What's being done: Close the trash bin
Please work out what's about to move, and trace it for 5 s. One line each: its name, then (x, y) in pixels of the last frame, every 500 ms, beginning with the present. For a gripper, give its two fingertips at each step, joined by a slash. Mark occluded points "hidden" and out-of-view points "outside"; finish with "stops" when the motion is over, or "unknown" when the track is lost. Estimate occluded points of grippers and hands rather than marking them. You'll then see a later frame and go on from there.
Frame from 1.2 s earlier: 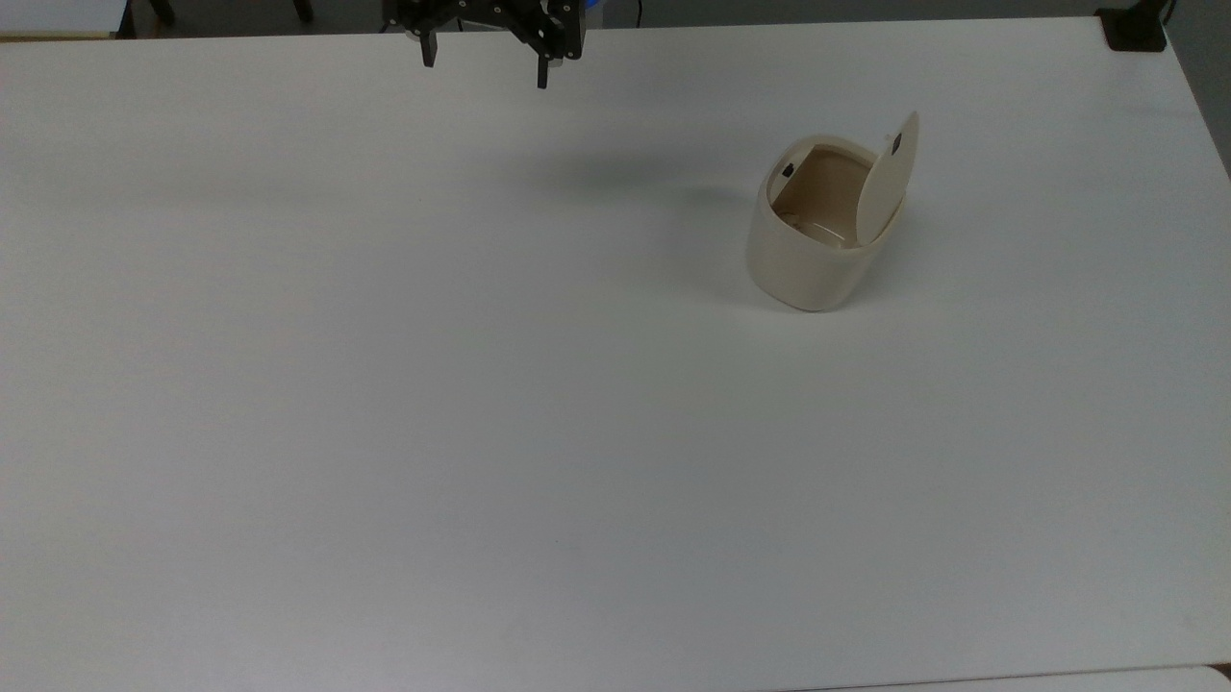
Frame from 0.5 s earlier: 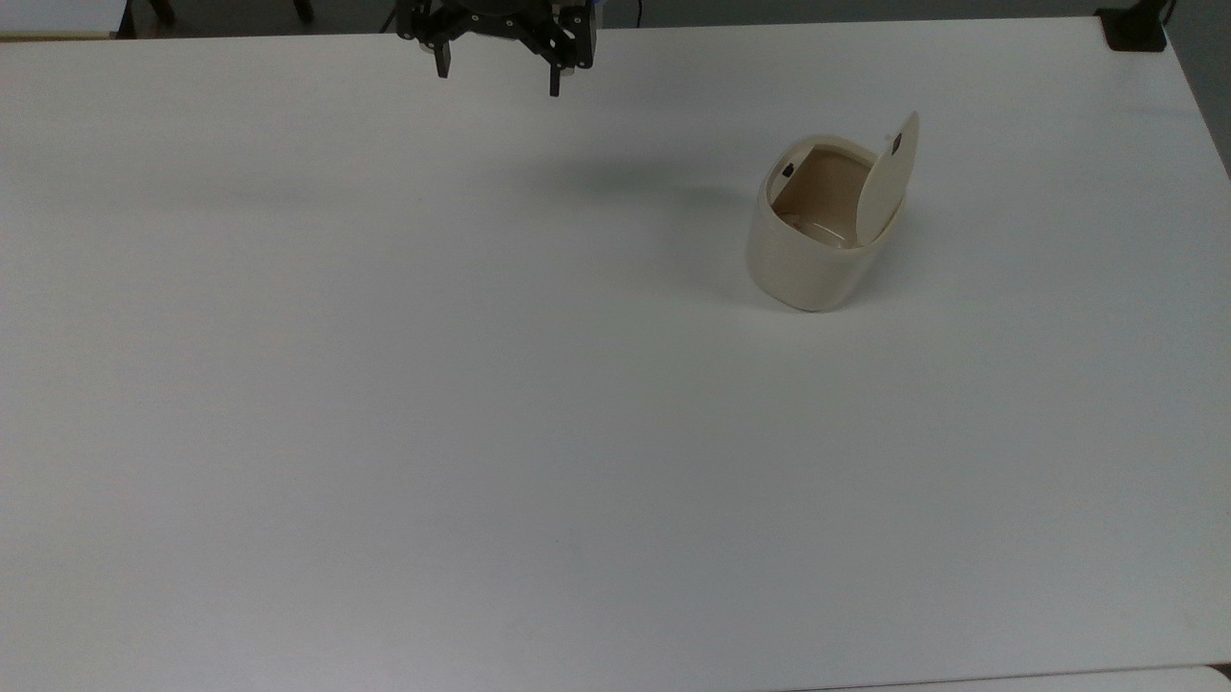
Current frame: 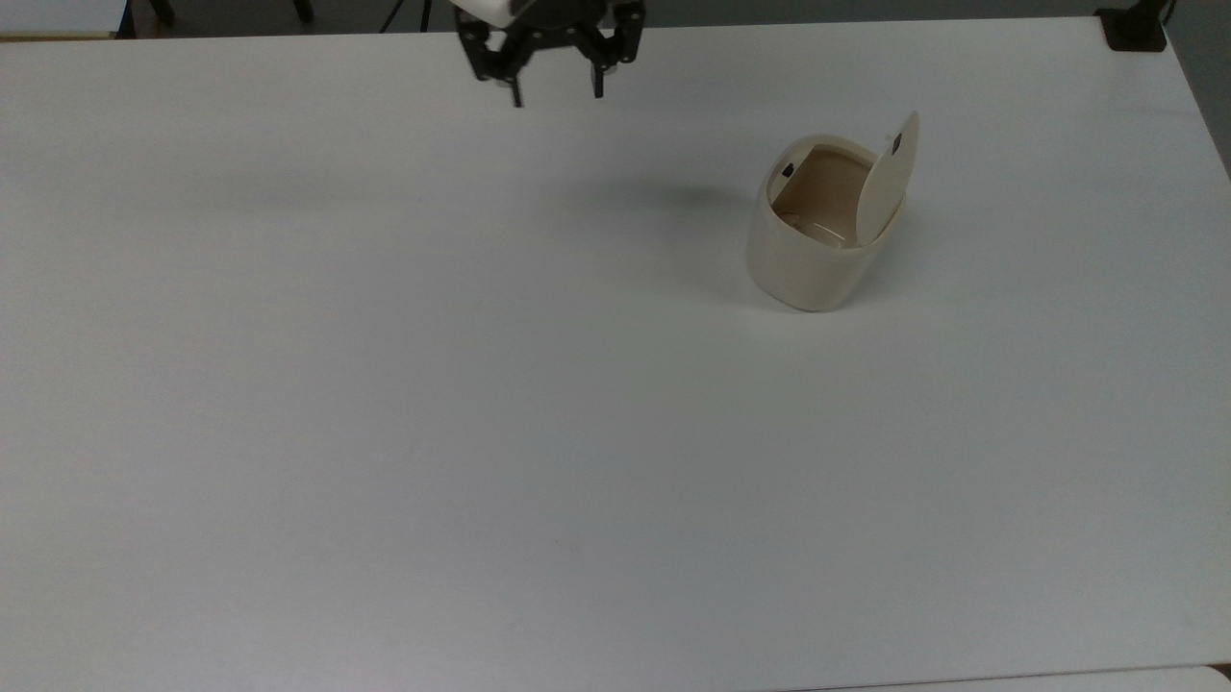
beige hinged bin lid: (887, 181) (887, 181) (887, 181) (886, 181) (869, 183) (837, 190) stops
gripper: (514, 97)/(593, 90) (747, 188)/(748, 187) (881, 200)/(882, 200) (939, 192)/(940, 192) (870, 173)/(871, 172) (807, 185)/(807, 184) (807, 190)/(807, 190) (798, 185)/(798, 184) (541, 90)/(604, 77) (388, 52)/(490, 67) (373, 42)/(475, 61)

